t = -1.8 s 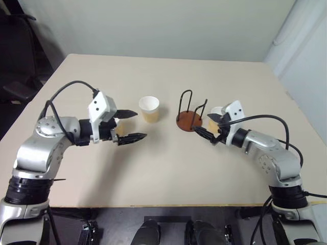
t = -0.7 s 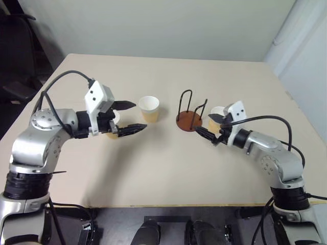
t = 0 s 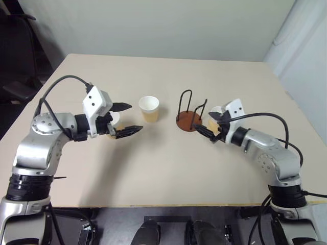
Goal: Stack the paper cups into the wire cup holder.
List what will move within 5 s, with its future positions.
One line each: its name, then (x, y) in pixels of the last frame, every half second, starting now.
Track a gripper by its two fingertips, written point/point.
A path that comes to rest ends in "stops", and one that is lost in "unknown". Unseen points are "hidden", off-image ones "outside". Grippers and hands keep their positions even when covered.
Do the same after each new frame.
wire cup holder with wooden base: (190, 116) (190, 116) (190, 116) (190, 116) (189, 119) (189, 121) (183, 129) (178, 135) (174, 141) stops
left gripper: (132, 106)/(143, 127) (134, 109)/(144, 130) (135, 113)/(145, 134) (135, 115)/(144, 136) (134, 115)/(143, 136) (133, 114)/(142, 136) (133, 115)/(141, 137) (133, 116)/(141, 138) (132, 117)/(140, 139) (134, 118)/(141, 140) (138, 116)/(143, 139)
right gripper: (208, 113)/(193, 125) (204, 112)/(189, 124) (200, 110)/(185, 122) (196, 109)/(181, 120) (193, 113)/(184, 120) (190, 116)/(187, 119) (185, 123)/(182, 126) (180, 130)/(178, 134) (177, 137)/(174, 142) (181, 135)/(176, 154) (212, 119)/(206, 140)

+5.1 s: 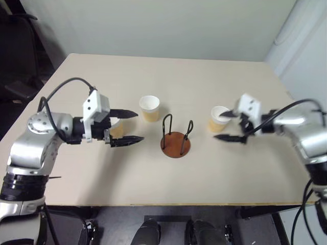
yellow and white paper cup: (219, 119) (219, 119) (219, 119) (219, 119) (221, 116) (224, 111) (214, 109) (200, 108) (189, 109) (186, 112) (183, 114)
left gripper: (138, 115)/(144, 138) (140, 113)/(146, 135) (139, 114)/(145, 136) (138, 114)/(145, 136) (141, 117)/(146, 140) (137, 113)/(138, 136) (135, 111)/(135, 134) stops
right gripper: (219, 115)/(214, 136) (226, 112)/(223, 134) (226, 109)/(225, 132) (222, 113)/(223, 135) (221, 119)/(221, 126) (225, 115)/(223, 120) (216, 112)/(213, 118) (205, 110)/(201, 117) (195, 111)/(191, 119) (192, 115)/(189, 123) (189, 118)/(187, 125)

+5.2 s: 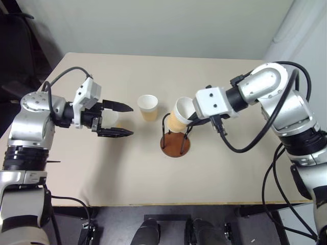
yellow and white paper cup: (182, 114) (177, 132) (177, 132) (178, 132) (178, 132) (178, 132) (179, 132) (180, 132) (181, 131) stops
yellow and white paper cup: (148, 108) (148, 108) (148, 108) (148, 108) (148, 108) (148, 108) (144, 101) (147, 91) (176, 69) (187, 80) (193, 94)
left gripper: (134, 110)/(134, 133) (133, 108)/(134, 131) (129, 97)/(134, 120) (132, 90)/(134, 113) (138, 95)/(137, 118) (143, 103)/(141, 118) (139, 103)/(139, 111) (143, 97)/(143, 100) (171, 77)/(172, 80) (181, 87)/(181, 90) (185, 98)/(186, 102)
right gripper: (188, 119)/(186, 126) (181, 107)/(187, 133) (192, 82)/(188, 111) (200, 83)/(195, 111) (201, 85)/(196, 113) (202, 86)/(197, 114) (205, 87)/(201, 115) (209, 89)/(206, 117) (217, 95)/(216, 123) (229, 88)/(228, 116) (248, 67)/(245, 96)

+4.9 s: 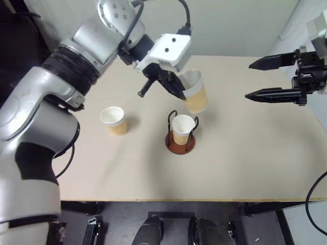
yellow and white paper cup: (193, 91) (192, 103) (190, 104) (189, 103) (187, 102) (185, 106) (184, 107) (185, 112) (184, 125) stops
left gripper: (185, 96)/(186, 100) (185, 107)/(185, 111) (184, 108)/(183, 112) (182, 107)/(181, 111) (180, 107)/(179, 110) (177, 110)/(176, 113) (176, 111)/(175, 115) (177, 113)/(173, 118) (178, 110)/(163, 123) (162, 95)/(144, 116) (125, 98)/(105, 119)
right gripper: (248, 67)/(245, 96) (249, 67)/(246, 96) (251, 67)/(247, 96) (251, 65)/(248, 94) (252, 63)/(248, 91) (252, 63)/(248, 92) (251, 64)/(247, 92) (251, 66)/(247, 94) (250, 70)/(246, 97) (250, 75)/(244, 102) (248, 77)/(243, 105)

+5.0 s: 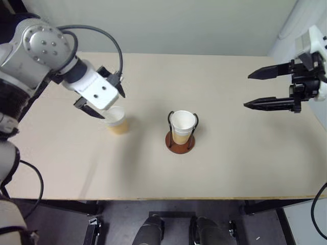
yellow and white paper cup: (115, 120) (115, 120) (114, 120) (114, 119) (114, 119) (128, 114) (143, 102) (143, 108) (144, 106) (164, 84) (173, 89)
left gripper: (125, 98)/(105, 119) (115, 102)/(100, 124) (104, 103)/(95, 127) (105, 111)/(100, 130) (109, 126)/(107, 130) (125, 120)/(124, 124) (139, 107)/(138, 111) (139, 114)/(138, 117) (141, 110)/(140, 114) (159, 91)/(158, 94) (167, 96)/(166, 99)
right gripper: (248, 77)/(243, 105) (244, 79)/(240, 106) (240, 81)/(237, 108) (239, 82)/(236, 108) (239, 82)/(236, 108) (235, 78)/(234, 105) (237, 66)/(236, 95) (236, 62)/(235, 91) (236, 57)/(235, 87) (237, 57)/(236, 87) (239, 57)/(238, 87)

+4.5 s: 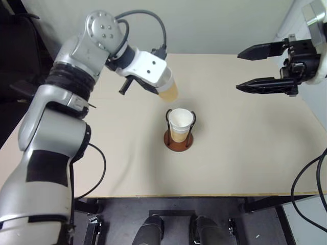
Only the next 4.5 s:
yellow and white paper cup: (164, 84) (173, 89) (182, 94) (184, 98) (185, 96) (182, 99) (182, 104) (180, 107) (182, 116) (182, 119)
left gripper: (159, 91)/(158, 94) (167, 96)/(166, 99) (174, 100)/(173, 104) (177, 104)/(175, 107) (178, 101)/(176, 104) (174, 102)/(172, 105) (173, 106)/(171, 109) (172, 109)/(170, 111) (177, 108)/(169, 114) (188, 97)/(171, 114)
right gripper: (237, 57)/(236, 87) (239, 57)/(238, 87) (241, 57)/(239, 87) (242, 57)/(240, 87) (242, 58)/(240, 88) (242, 59)/(240, 89) (240, 62)/(238, 91) (239, 64)/(237, 93) (240, 66)/(237, 95) (240, 67)/(237, 95)

